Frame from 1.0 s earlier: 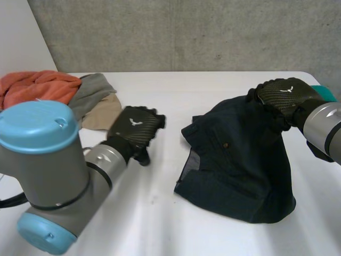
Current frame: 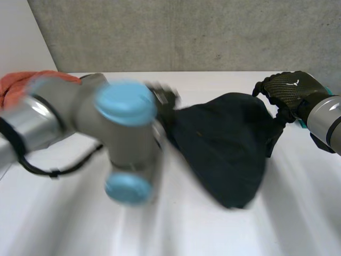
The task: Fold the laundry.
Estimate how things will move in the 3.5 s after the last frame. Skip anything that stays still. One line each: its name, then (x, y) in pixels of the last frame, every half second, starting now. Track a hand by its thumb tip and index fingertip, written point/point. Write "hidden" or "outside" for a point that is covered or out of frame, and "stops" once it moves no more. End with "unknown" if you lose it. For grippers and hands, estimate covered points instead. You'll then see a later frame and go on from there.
dark navy shorts: (221, 143) (178, 143) (151, 143) (147, 142) (144, 142) (144, 140) (140, 138) (135, 135)
left black-gloved robot hand: (169, 127)/(176, 99) (183, 126)/(208, 98) (179, 133)/(211, 106) (147, 152)/(171, 129) (114, 171)/(131, 152) (100, 171)/(113, 153) (104, 188)/(115, 164) (108, 190)/(113, 167)
right black-gloved robot hand: (269, 136)/(254, 95) (275, 130)/(260, 88) (269, 131)/(255, 92) (246, 141)/(233, 110) (223, 152)/(210, 128) (221, 153)/(209, 133) (205, 142)/(195, 123) (179, 124)/(171, 106)

